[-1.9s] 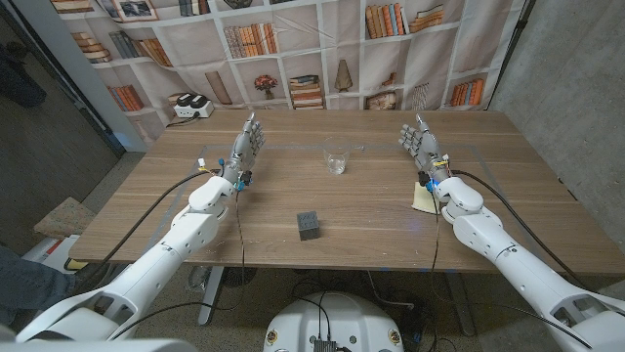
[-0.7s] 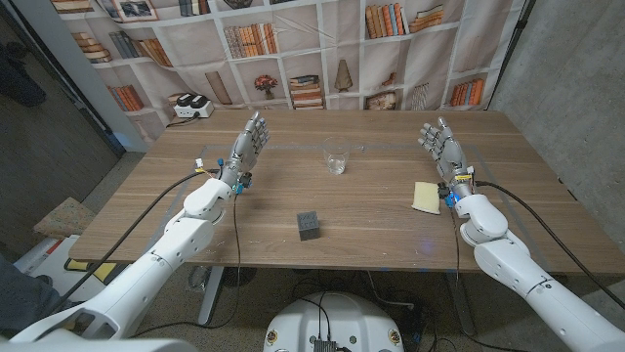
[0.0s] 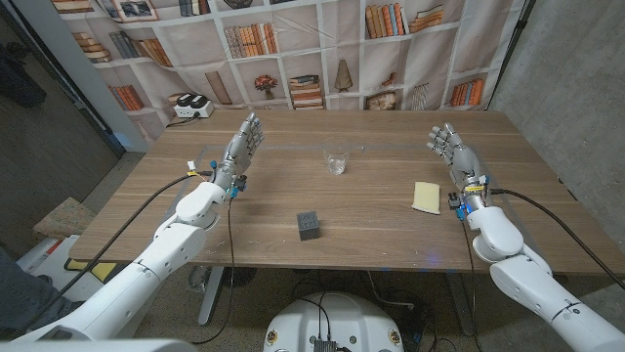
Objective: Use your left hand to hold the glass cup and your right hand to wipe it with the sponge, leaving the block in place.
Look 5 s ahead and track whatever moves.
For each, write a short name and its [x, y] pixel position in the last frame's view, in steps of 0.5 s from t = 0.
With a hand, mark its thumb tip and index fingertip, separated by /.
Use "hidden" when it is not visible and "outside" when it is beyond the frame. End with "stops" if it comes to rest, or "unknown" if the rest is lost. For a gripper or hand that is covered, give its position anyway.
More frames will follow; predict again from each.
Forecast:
right robot hand: [447, 124]/[434, 128] [455, 129]/[446, 130] [452, 137]/[450, 133] [448, 146]/[454, 137] [442, 154]/[453, 140] [434, 162]/[447, 145] [430, 167]/[442, 149] [429, 172]/[438, 153] [427, 178]/[434, 159] [425, 184]/[431, 164] [424, 190]/[429, 170]

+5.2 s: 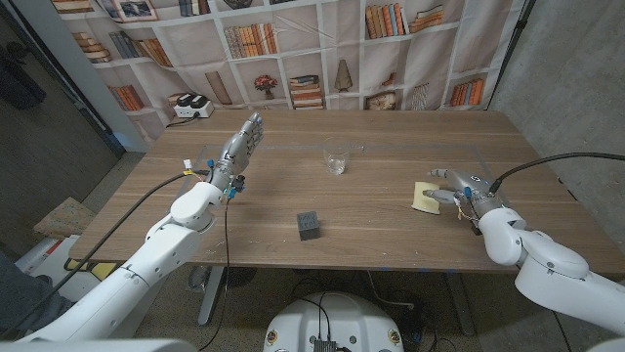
yellow sponge: [427, 198] [427, 198] [427, 198] [427, 198] [427, 200] [426, 203] [424, 201] [422, 198] [421, 192] [419, 183] [416, 177]
left robot hand: [256, 113]/[260, 118] [254, 114]/[259, 119] [254, 113]/[258, 118] [254, 113]/[258, 118] [253, 112]/[259, 117] [253, 112]/[258, 118] [252, 113]/[257, 119] [252, 110]/[258, 116] [253, 108]/[259, 114] [261, 108]/[261, 110] [275, 112]/[268, 108]
right robot hand: [423, 193]/[428, 173] [422, 196]/[426, 177] [424, 200]/[428, 181] [425, 203]/[429, 186] [425, 203]/[425, 192] [426, 200]/[424, 196] [425, 198]/[424, 194] [425, 195]/[424, 190] [426, 189]/[425, 183] [425, 181]/[423, 176] [423, 174]/[421, 171]

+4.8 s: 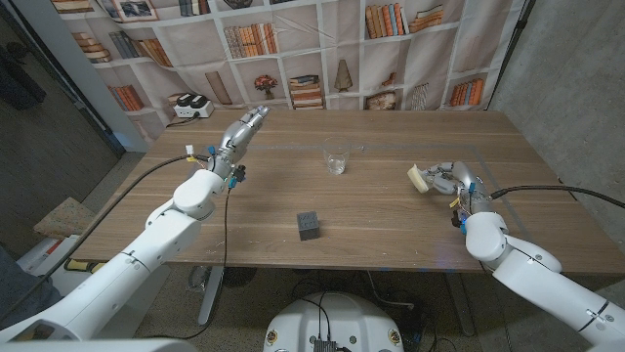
yellow sponge: [418, 179] [414, 175] [413, 171] stops
left robot hand: [268, 109]/[264, 107] [287, 118]/[275, 110] [304, 130]/[288, 113] [315, 143]/[300, 122] [324, 155]/[310, 132] [327, 162]/[314, 138] [331, 163]/[319, 141] [334, 163]/[323, 141] [335, 163]/[326, 141] [337, 163]/[330, 142] [338, 162]/[334, 141]
right robot hand: [424, 176]/[422, 172] [421, 172]/[419, 168] [419, 169]/[417, 164] stops

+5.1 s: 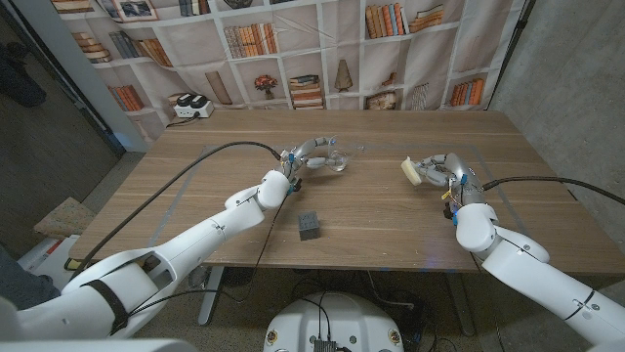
yellow sponge: [411, 171] [412, 170] [409, 167] [405, 162] [399, 154] [389, 146] [380, 139] [376, 134] [373, 133] [371, 131] [369, 129]
clear glass cup: [340, 154] [337, 149] [339, 145] [341, 141] [344, 138] [348, 140] [351, 140] [352, 139] [352, 136] stops
left robot hand: [338, 161]/[335, 141] [335, 158]/[332, 137] [336, 153]/[332, 133] [338, 148]/[333, 129] [340, 144]/[336, 126] [343, 145]/[338, 128] [346, 145]/[341, 128] [347, 143]/[343, 126] [346, 140]/[341, 124] stops
right robot hand: [418, 169]/[415, 164] [418, 168]/[415, 163] [415, 165]/[412, 160] [411, 160]/[408, 155] [407, 153]/[403, 148] [397, 146]/[394, 140] [389, 139]/[385, 133] [386, 135]/[384, 128] [383, 135]/[383, 126] [380, 134]/[380, 124] [378, 132]/[378, 121]

